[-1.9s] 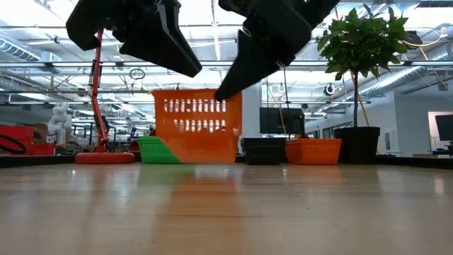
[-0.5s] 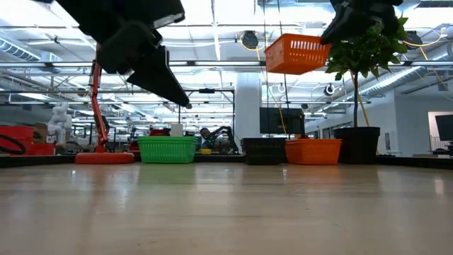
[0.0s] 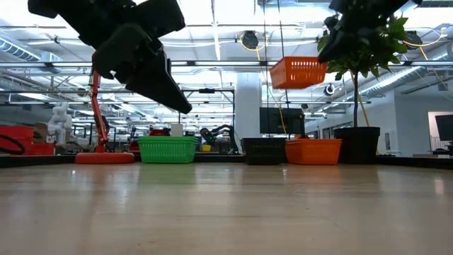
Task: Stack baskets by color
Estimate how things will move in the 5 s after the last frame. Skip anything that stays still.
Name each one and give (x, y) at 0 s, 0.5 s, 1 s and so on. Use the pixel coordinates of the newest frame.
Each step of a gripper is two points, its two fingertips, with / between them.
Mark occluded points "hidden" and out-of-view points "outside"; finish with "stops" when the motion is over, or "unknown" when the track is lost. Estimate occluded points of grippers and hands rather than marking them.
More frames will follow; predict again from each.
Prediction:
orange plastic basket: (298, 72) (303, 94) (302, 109) (306, 118) (309, 126) (312, 135) (313, 142) (314, 149) stops
robot's left gripper: (191, 110)/(190, 111) (191, 107)/(190, 108) (189, 105)/(187, 107) (189, 105)/(187, 106) (189, 105)/(187, 106) (188, 104)/(186, 105) (190, 101)/(189, 102) (191, 86)/(190, 87) (181, 50)/(181, 48) (170, 67)/(170, 65) (172, 63)/(171, 60)
robot's right gripper: (316, 61)/(316, 61) (316, 81)/(316, 80) (317, 97)/(317, 97) (321, 108)/(320, 108) (322, 114)/(321, 114) (324, 123)/(323, 122) (323, 122)/(320, 119) (312, 88)/(311, 89) (307, 61)/(307, 61) (311, 66)/(311, 66) (327, 83)/(327, 83)

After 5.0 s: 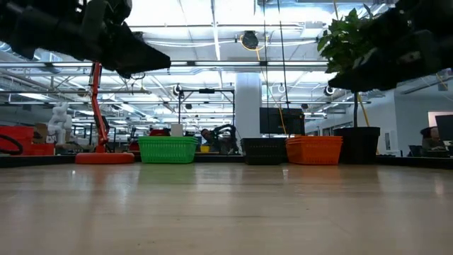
robot's left gripper: (172, 63)/(171, 60) (164, 77)/(163, 74) (149, 68)/(149, 68) (131, 57)/(131, 57) (125, 55)/(125, 55) (124, 57)/(123, 56) (108, 38)/(108, 38) (99, 40)/(98, 40) (99, 53)/(98, 53) stops
robot's right gripper: (327, 83)/(327, 83) (335, 92)/(335, 92) (343, 83)/(343, 83) (348, 78)/(348, 78) (355, 71)/(355, 71) (357, 70)/(357, 70) (356, 63)/(356, 63) (356, 59)/(356, 59) stops

